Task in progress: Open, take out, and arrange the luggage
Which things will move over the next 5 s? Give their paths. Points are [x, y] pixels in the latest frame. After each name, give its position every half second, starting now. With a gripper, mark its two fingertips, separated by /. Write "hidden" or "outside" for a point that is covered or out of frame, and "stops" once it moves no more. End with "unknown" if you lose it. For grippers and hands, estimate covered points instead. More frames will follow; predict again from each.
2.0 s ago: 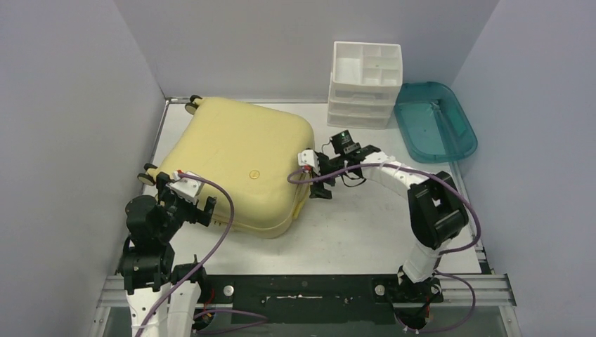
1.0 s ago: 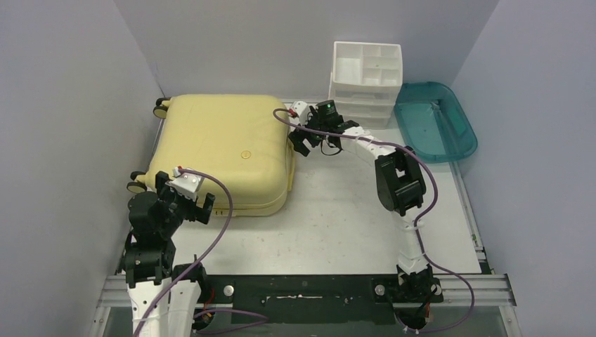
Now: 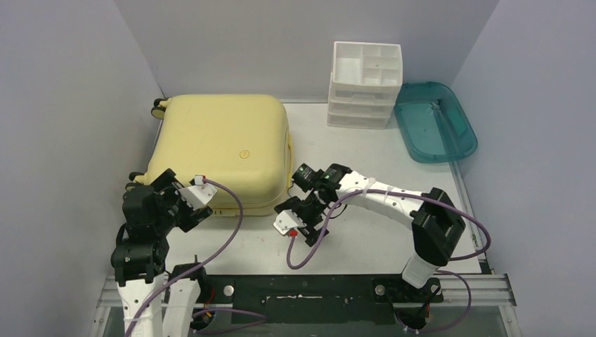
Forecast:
yellow hard-shell suitcase: [220, 154] [218, 149] [214, 139] [210, 133] [210, 133] [210, 131] [209, 126] [208, 122] stops
robot's left gripper: [171, 181]/[195, 203] [164, 187]/[195, 198] [160, 187]/[192, 194] [160, 183]/[192, 196] [176, 219]/[188, 233] [182, 217]/[182, 217] [171, 195]/[171, 195] [157, 188]/[157, 188] [147, 186]/[147, 186] [171, 202]/[171, 202] [173, 206]/[173, 206]
robot's right gripper: [307, 241]/[288, 221] [278, 244]/[262, 224] [253, 218]/[242, 196] [243, 218]/[232, 195] [296, 188]/[289, 161] [311, 186]/[309, 161] [316, 185]/[315, 160] [310, 179]/[313, 156] [283, 124]/[296, 113] [279, 122]/[292, 117] [267, 115]/[280, 107]

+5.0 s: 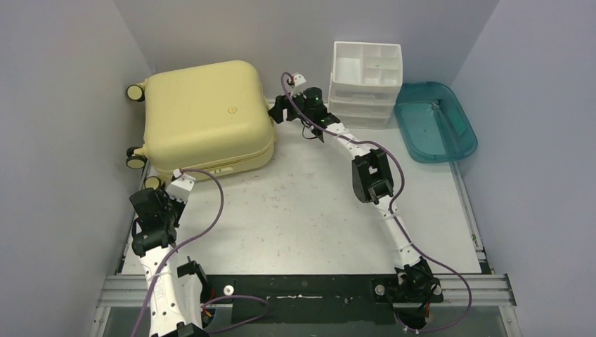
yellow hard-shell suitcase: [208, 119] [208, 119] [197, 129] [193, 134] stops
robot's left gripper: [173, 206]/[173, 206] [174, 206]/[174, 206] [152, 192]/[163, 194] [140, 180]/[169, 188] [115, 183]/[146, 190] [87, 161]/[116, 175] [99, 154]/[123, 174] [103, 146]/[123, 165] [88, 135]/[116, 148] [82, 107]/[112, 120] [122, 138]/[143, 161]
robot's right gripper: [268, 113]/[281, 106] [267, 119]/[276, 114] [264, 141]/[268, 136] [261, 167]/[270, 157] [273, 176]/[279, 153] [276, 182]/[280, 156] [276, 184]/[280, 158] [268, 203]/[263, 174] [262, 227]/[249, 201] [251, 215]/[243, 189] [257, 196]/[253, 174]

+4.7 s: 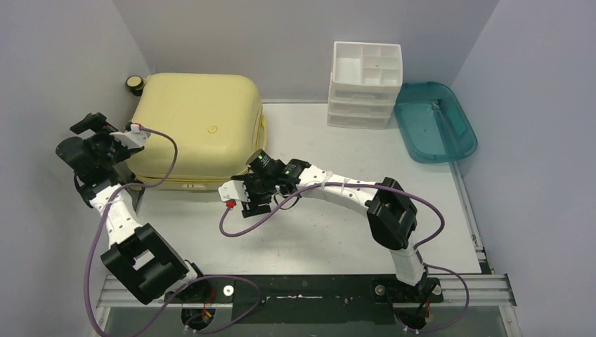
yellow hard-shell suitcase: [192, 131] [192, 131] [192, 131] [193, 130] [192, 128] [192, 125] [193, 123] stops
robot's left gripper: [93, 115]/[120, 134] [172, 161]/[186, 185] [193, 176]/[207, 198] [196, 173]/[208, 194] [197, 179]/[204, 197] [197, 176]/[205, 192] [187, 167]/[198, 185] [175, 165]/[191, 180] [165, 152]/[185, 166] [166, 141]/[188, 156] [145, 143]/[172, 152]
robot's right gripper: [251, 209]/[245, 192] [259, 185]/[256, 163] [259, 169]/[260, 144] [256, 158]/[260, 132] [263, 164]/[267, 140] [266, 167]/[270, 143] [266, 168]/[271, 144] [267, 168]/[271, 144] [268, 166]/[273, 142] [267, 163]/[271, 139] [248, 157]/[251, 130]

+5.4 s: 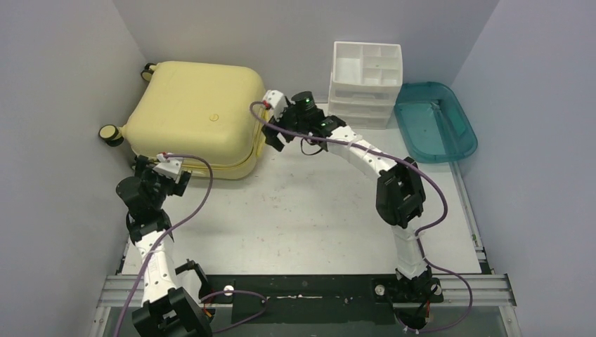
yellow hard-shell suitcase: [196, 119] [196, 119] [196, 119] [196, 119] [196, 119] [209, 126] [232, 139] [256, 151] [267, 154] stops
robot's left gripper: [156, 160]/[181, 169] [157, 179]/[184, 184] [159, 182]/[185, 187] [159, 182]/[185, 188] [159, 182]/[185, 188] [158, 181]/[184, 186] [131, 158]/[163, 164] [127, 148]/[161, 158] [165, 142]/[178, 167] [187, 146]/[191, 173] [184, 141]/[193, 163]
robot's right gripper: [267, 141]/[278, 124] [272, 131]/[285, 127] [265, 130]/[276, 129] [258, 133]/[268, 131] [259, 137]/[265, 138] [269, 147]/[271, 148] [293, 177]/[296, 177] [321, 184]/[325, 182] [339, 185]/[353, 163] [351, 179]/[363, 152] [350, 183]/[358, 154]

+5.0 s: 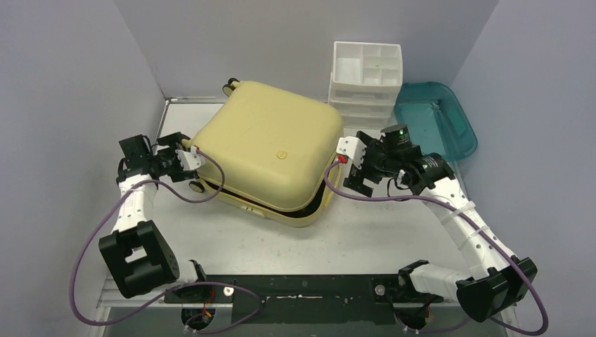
robot's left gripper: [184, 141]/[193, 163] [184, 140]/[186, 143] [179, 115]/[179, 115] [175, 110]/[191, 128] [176, 118]/[192, 136] [165, 124]/[191, 141] [172, 144]/[199, 161] [174, 153]/[203, 172] [168, 159]/[199, 173] [172, 165]/[201, 177] [174, 169]/[204, 180]
robot's right gripper: [350, 183]/[358, 154] [347, 191]/[350, 159] [334, 205]/[329, 179] [321, 201]/[320, 199] [311, 205]/[311, 205] [307, 201]/[307, 201] [313, 190]/[313, 190] [310, 165]/[310, 165] [312, 184]/[312, 184] [313, 200]/[313, 200] [300, 194]/[300, 194]

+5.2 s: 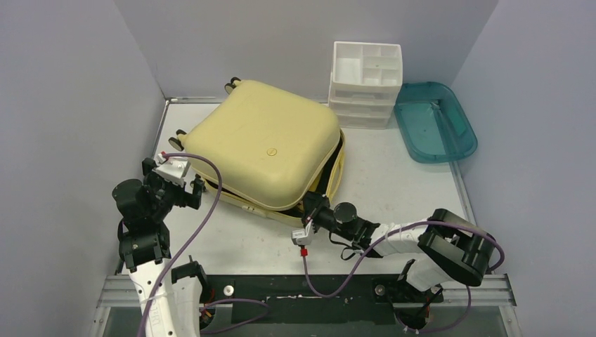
yellow hard-shell suitcase: [264, 151] [265, 149] [267, 148] [268, 147] [269, 145] [270, 143] [269, 140] [255, 135] [222, 130] [203, 125] [203, 125]
robot's left gripper: [174, 168]/[203, 180] [165, 155]/[198, 168] [157, 158]/[191, 169] [167, 172]/[197, 182] [172, 155]/[199, 161] [195, 153]/[219, 161] [213, 152]/[215, 152] [206, 151]/[206, 151] [170, 156]/[170, 156] [158, 157]/[159, 157] [158, 156]/[159, 156]
robot's right gripper: [302, 191]/[302, 191] [308, 180]/[308, 180] [307, 158]/[307, 158] [315, 135]/[315, 135] [320, 126]/[320, 126] [324, 116]/[324, 116] [322, 115]/[322, 115] [304, 112]/[304, 112] [284, 111]/[284, 111] [274, 104]/[275, 101] [258, 144]/[259, 115]

